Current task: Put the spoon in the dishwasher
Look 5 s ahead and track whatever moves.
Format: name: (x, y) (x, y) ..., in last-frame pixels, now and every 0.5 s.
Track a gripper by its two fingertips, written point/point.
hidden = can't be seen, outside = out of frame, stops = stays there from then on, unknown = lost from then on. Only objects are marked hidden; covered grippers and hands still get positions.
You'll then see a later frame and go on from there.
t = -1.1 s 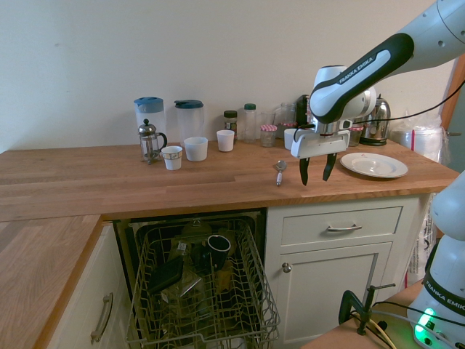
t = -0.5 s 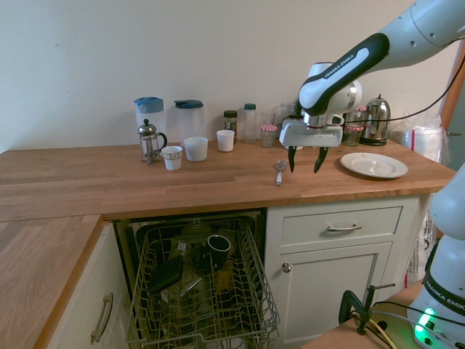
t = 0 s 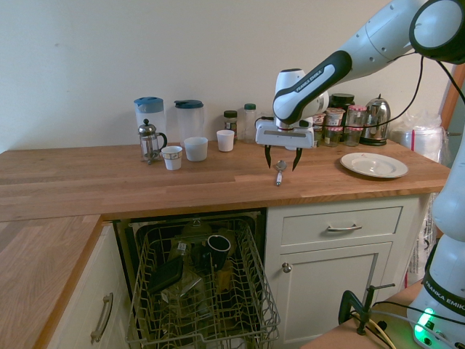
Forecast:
metal spoon with white handle: (280, 172) (280, 172) (280, 172) (280, 172) (281, 172) (271, 169) (259, 184) (246, 217) (239, 244) (238, 270) (237, 297)
robot gripper: (270, 169)/(293, 171) (269, 173)/(291, 176) (271, 175)/(289, 177) (275, 175)/(286, 177) (279, 174)/(284, 175) (269, 170)/(274, 170) (256, 185)/(262, 185) (243, 217)/(249, 216) (236, 243)/(243, 242) (234, 270)/(241, 269) (233, 298)/(240, 297)

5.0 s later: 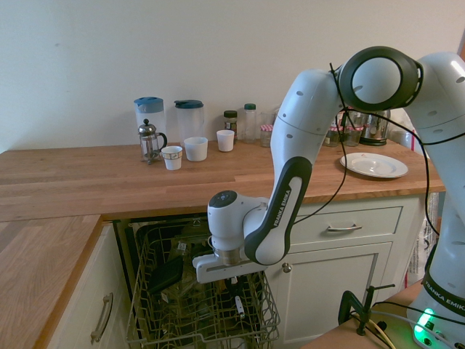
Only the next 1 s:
metal spoon with white handle: (237, 297) (233, 300) (225, 313)
robot gripper: (233, 298)/(240, 297) (230, 299)/(238, 297) (223, 289)/(240, 286)

